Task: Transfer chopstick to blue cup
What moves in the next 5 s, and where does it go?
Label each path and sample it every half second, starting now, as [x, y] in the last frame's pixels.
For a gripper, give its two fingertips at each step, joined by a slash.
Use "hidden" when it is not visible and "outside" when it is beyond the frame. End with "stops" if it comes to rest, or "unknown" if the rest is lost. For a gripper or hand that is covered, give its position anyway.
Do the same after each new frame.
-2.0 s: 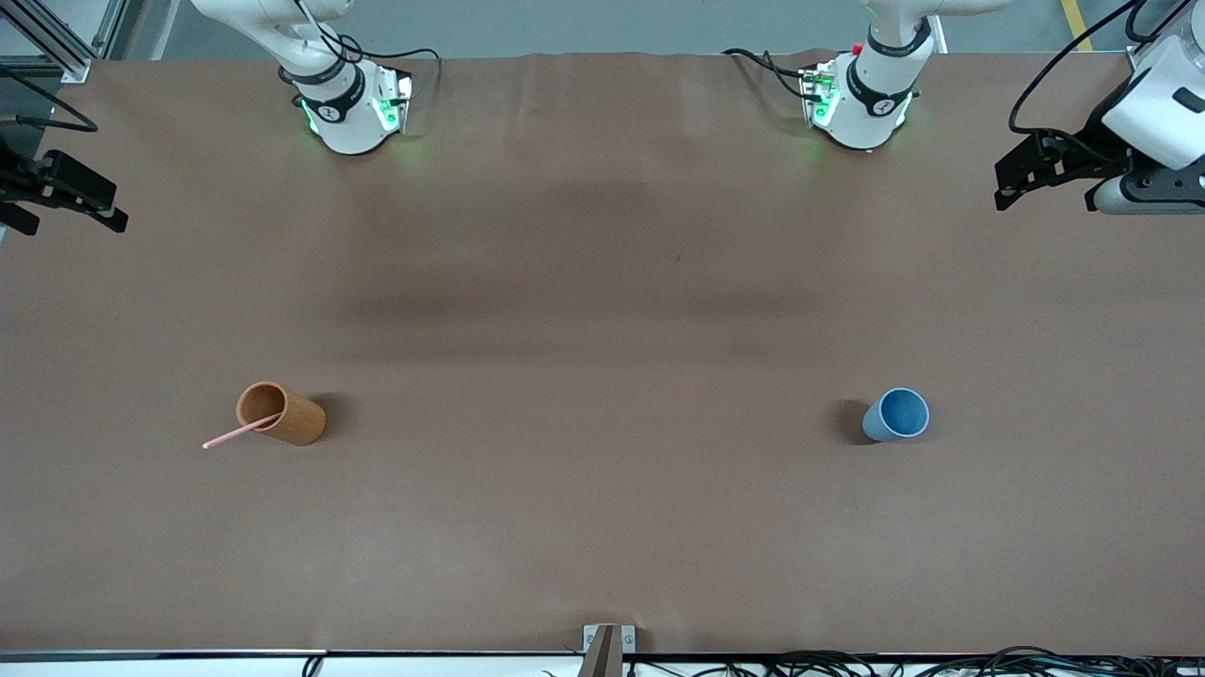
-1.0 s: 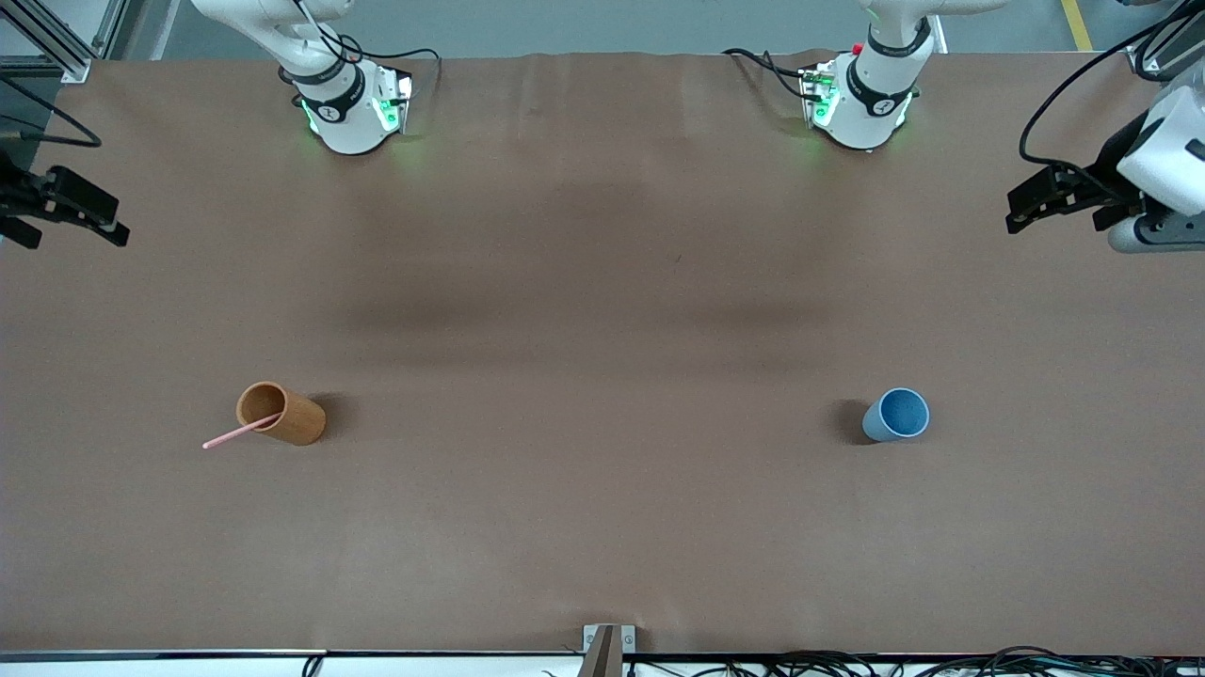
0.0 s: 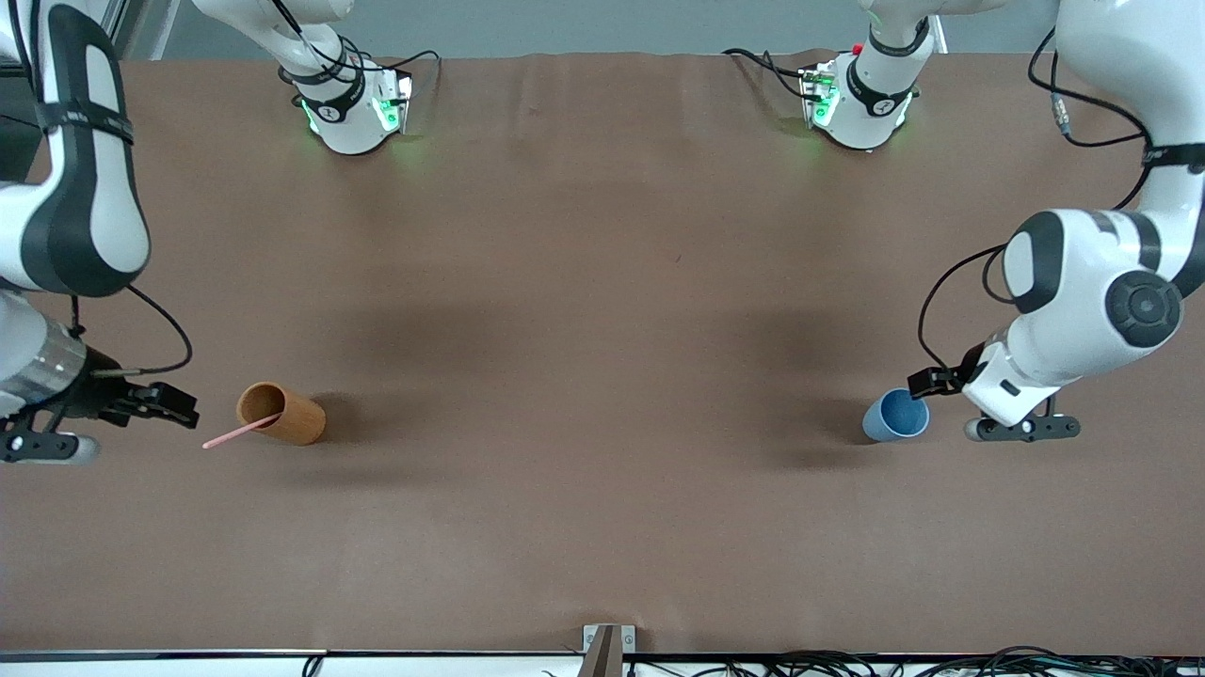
pink chopstick: [248, 427] [248, 427] [248, 427] [248, 427] [248, 427] [248, 427] [248, 427] [248, 427] [247, 426] [232, 412] [245, 370]
blue cup: [896, 416] [896, 416] [896, 416] [888, 418] [794, 385] [649, 347] [592, 331] stops
robot's left gripper: [915, 395]/[969, 393] [899, 413]/[943, 411] [902, 414]/[927, 413] [917, 421]/[920, 420] [812, 384]/[815, 385] [660, 334]/[663, 334] [607, 322]/[610, 322] [601, 325]/[619, 323] [608, 337]/[663, 326] [791, 326]/[857, 298] [906, 280]/[986, 258]
robot's right gripper: [128, 421]/[192, 422] [172, 457]/[226, 462] [177, 469]/[229, 474] [189, 457]/[233, 461] [190, 437]/[233, 440] [192, 441]/[226, 444] [188, 447]/[219, 451] [197, 448]/[221, 451] [209, 448]/[215, 449] [191, 439]/[197, 440] [160, 382]/[167, 383]

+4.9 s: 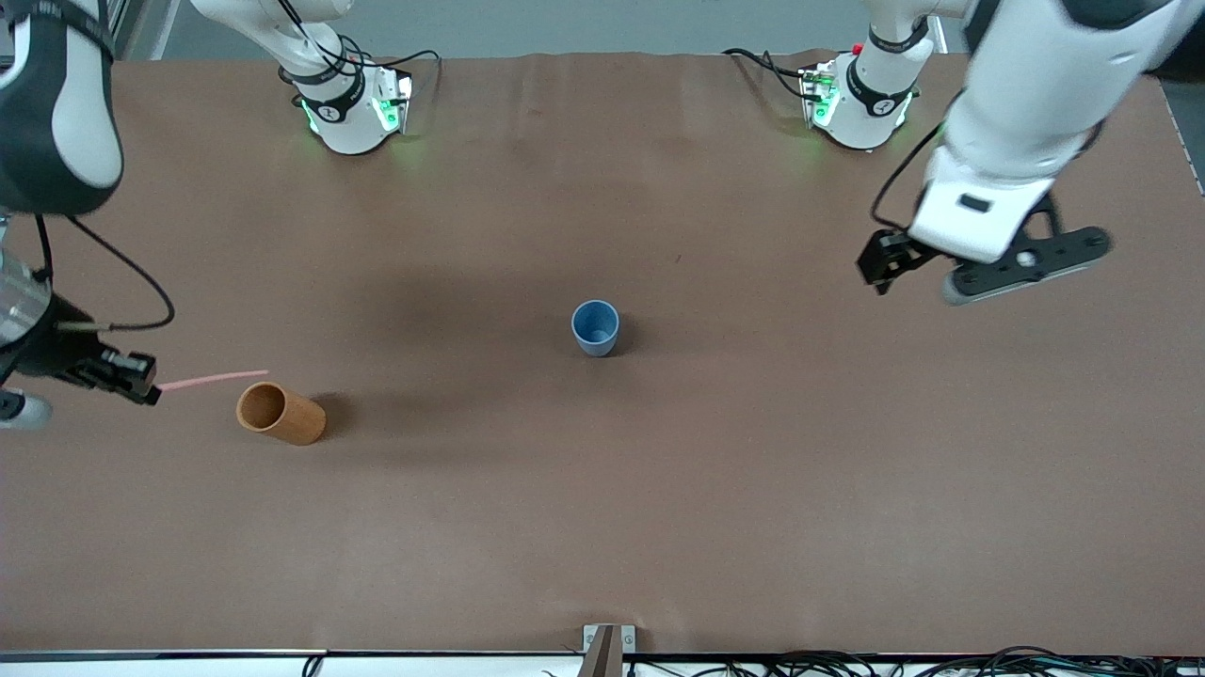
pink chopstick: [207, 380] [392, 330] [565, 296] [593, 301] [597, 309] [595, 320] [595, 340] stops
robot's left gripper: [879, 288]/[956, 264] [970, 238]/[1058, 227] [1027, 203]/[1116, 205] [1012, 193]/[1097, 199] [1006, 192]/[1090, 198] [998, 192]/[1082, 198] stops
robot's right gripper: [146, 400]/[153, 401] [341, 338]/[347, 339] [540, 292]/[546, 292] [573, 294]/[579, 294] [583, 303]/[589, 303] [582, 308]/[588, 308] [588, 323]/[602, 324] [528, 334]/[587, 340] [328, 333]/[399, 348] [143, 295]/[215, 312] [60, 219]/[137, 236]

